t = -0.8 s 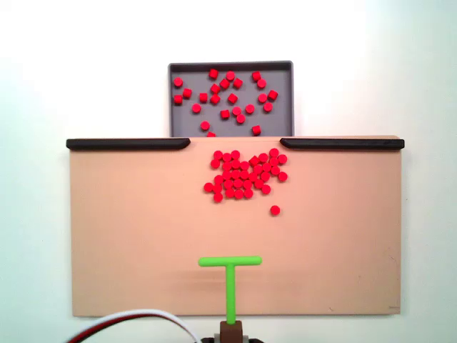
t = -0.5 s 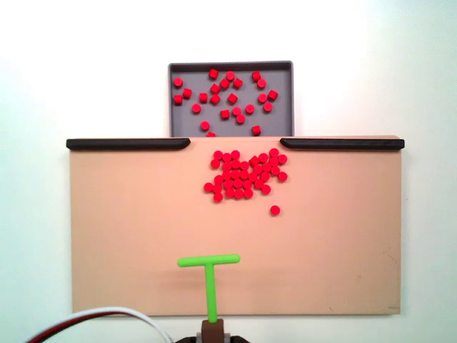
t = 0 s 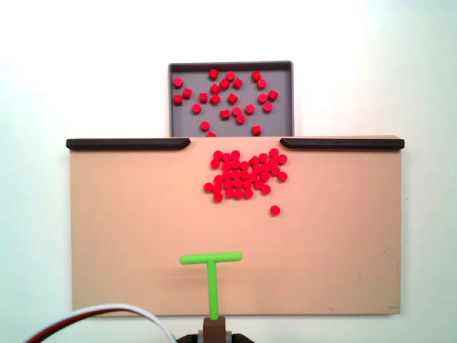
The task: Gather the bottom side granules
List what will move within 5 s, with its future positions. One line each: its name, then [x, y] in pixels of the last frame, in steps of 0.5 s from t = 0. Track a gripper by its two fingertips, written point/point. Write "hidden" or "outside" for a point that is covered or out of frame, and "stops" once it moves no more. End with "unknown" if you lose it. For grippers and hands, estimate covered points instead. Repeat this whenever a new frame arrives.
green T-shaped pusher with brown handle: [213, 297] [216, 297] [222, 297] [229, 297] [237, 297] [256, 293] [277, 277] [282, 270] [279, 267] [273, 252] [267, 234]
red granule: [275, 210] [275, 210] [275, 210] [275, 210] [275, 210] [275, 210] [275, 210] [275, 210] [275, 210] [274, 202] [274, 187]
black robot gripper: [201, 331]/[228, 332] [204, 330]/[231, 332] [209, 330]/[237, 332] [216, 330]/[244, 332] [225, 330]/[253, 332] [245, 322]/[272, 324] [266, 302]/[291, 304] [271, 292]/[295, 294] [269, 289]/[292, 290] [263, 275]/[287, 276] [258, 257]/[282, 257]

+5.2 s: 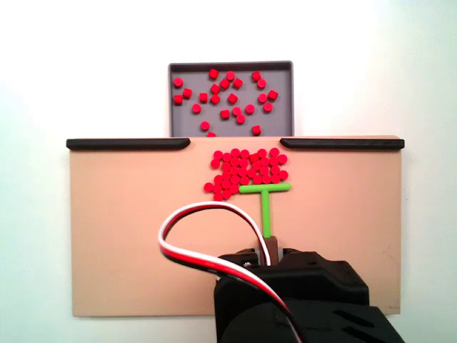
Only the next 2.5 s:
green T-shaped pusher with brown handle: [266, 227] [258, 249] [239, 266] [225, 275] stops
black robot gripper: [257, 249]/[281, 249] [249, 274]/[273, 273] [228, 291]/[253, 291] [212, 300]/[239, 301] stops

